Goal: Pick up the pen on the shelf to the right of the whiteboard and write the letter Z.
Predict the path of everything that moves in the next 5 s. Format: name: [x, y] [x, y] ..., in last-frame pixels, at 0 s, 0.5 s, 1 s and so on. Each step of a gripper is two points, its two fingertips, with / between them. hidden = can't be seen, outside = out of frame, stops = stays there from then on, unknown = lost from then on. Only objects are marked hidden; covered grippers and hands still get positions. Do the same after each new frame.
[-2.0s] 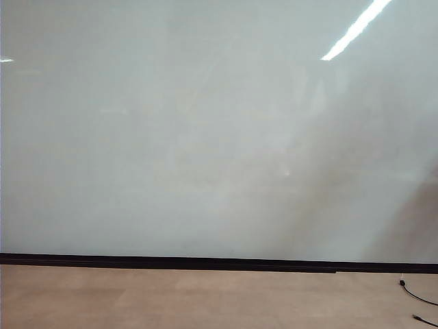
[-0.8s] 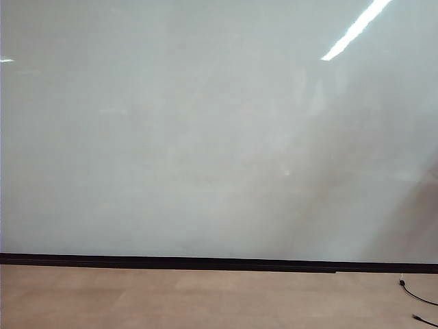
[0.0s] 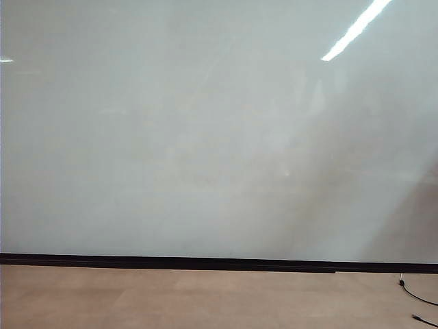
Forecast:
white marker pen: hidden hidden hidden hidden [376, 70] [304, 51] [231, 33] [199, 15] [186, 16] [188, 15] [197, 23]
robot's right gripper: outside outside outside outside [365, 58]/[369, 59] [277, 36]/[281, 37] [225, 22]/[229, 23] [204, 0]/[208, 2] [190, 3]/[194, 5] [194, 4]/[198, 5] [204, 11]/[208, 13]

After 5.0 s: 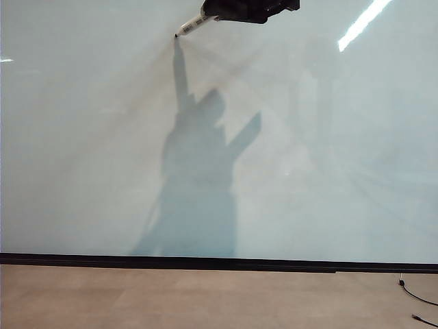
white marker pen: [197, 23] [199, 23] [200, 24] [204, 23] [212, 23] [230, 21] [251, 21] [264, 17] [231, 18] [193, 59] [181, 102]
robot's right gripper: [204, 11]/[207, 13] [208, 13]/[211, 14] [211, 15]/[215, 16] [216, 13]/[220, 14] [224, 13]/[227, 14] [245, 10]/[249, 11] [264, 10]/[267, 11] [284, 2]/[287, 3] outside [196, 62]/[201, 63] [185, 93]/[189, 94]

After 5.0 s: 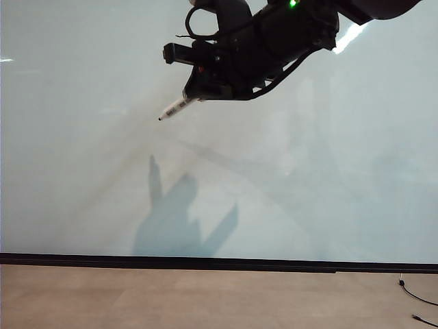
white marker pen: [181, 104] [195, 112] [195, 118] [198, 116] [201, 111] [208, 100] [217, 86] [227, 69] [240, 47] [251, 31] [260, 18]
robot's right gripper: [186, 94]/[189, 95] [197, 103]/[201, 103] [198, 110]/[202, 110] [201, 109]/[205, 109] [206, 102]/[210, 102] [212, 91]/[216, 92] [223, 72]/[226, 73] [233, 53]/[237, 53] [248, 25]/[252, 25] [259, 6]/[263, 6] outside

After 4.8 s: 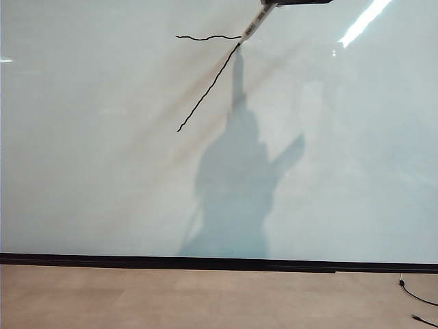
white marker pen: [258, 21] [264, 13] [268, 10] [228, 34] [193, 84] [185, 112] [192, 114] [196, 114] [204, 112] [221, 111] [241, 111]
robot's right gripper: outside outside outside outside [193, 77]/[197, 78] [186, 101]/[190, 102] [197, 102]/[201, 103] [199, 103]/[203, 103] [210, 98]/[214, 98] [227, 98]/[230, 99] [245, 96]/[249, 97]

